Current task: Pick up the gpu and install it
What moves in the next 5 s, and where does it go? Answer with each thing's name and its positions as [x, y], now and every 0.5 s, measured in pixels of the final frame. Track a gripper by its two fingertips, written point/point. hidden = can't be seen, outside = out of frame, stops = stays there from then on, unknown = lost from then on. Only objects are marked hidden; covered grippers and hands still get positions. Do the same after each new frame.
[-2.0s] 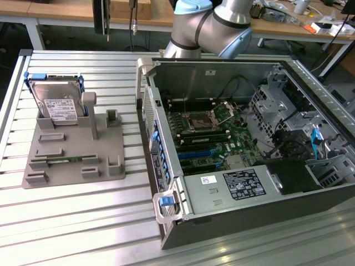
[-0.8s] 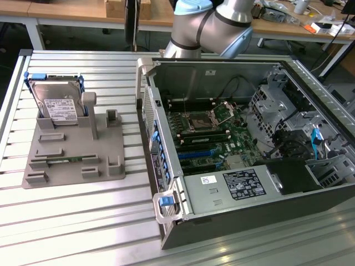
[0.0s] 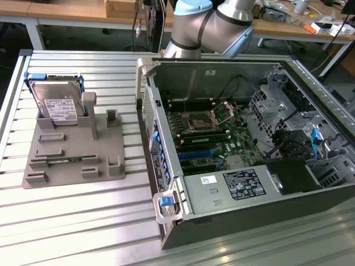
graphics card with black fan: [156, 23] [169, 26] [178, 29] [186, 31] [193, 33] [199, 35] [204, 36] [209, 38] [213, 40] [217, 42] [221, 45]
gripper: [165, 5]/[152, 4] [176, 10]/[164, 9] [185, 14]/[173, 12] [194, 17]/[183, 16] [201, 19]/[190, 18] [208, 22]/[197, 21] [213, 24]/[203, 23] [216, 26]/[206, 25] [221, 29]/[211, 28] [227, 32]/[217, 31] [229, 35]/[220, 35]

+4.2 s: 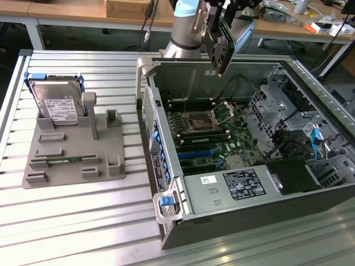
graphics card with black fan: [215, 41] [219, 43] [222, 46] [225, 48] [230, 50] [235, 53] [239, 56] [243, 58] [247, 60] [251, 62] [255, 64]
gripper: [224, 30]/[214, 29] [228, 34]/[218, 33] [231, 37]/[221, 36] [235, 41]/[225, 40] [239, 44]/[230, 44] [244, 47]/[235, 47] [248, 50]/[239, 49] [252, 52]/[244, 52] [257, 56]/[249, 55] [262, 58]/[254, 58] [267, 62]/[259, 61]

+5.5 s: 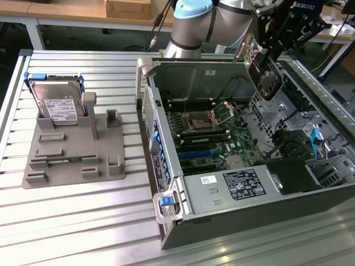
graphics card with black fan: [259, 66] [263, 69] [266, 71] [268, 73] [265, 74] [263, 74] [262, 75] stops
gripper: [270, 64]/[263, 63] [275, 66]/[267, 66] [278, 69]/[271, 68] [279, 71]/[272, 71] [277, 72]/[270, 72] [270, 72]/[263, 72] stops

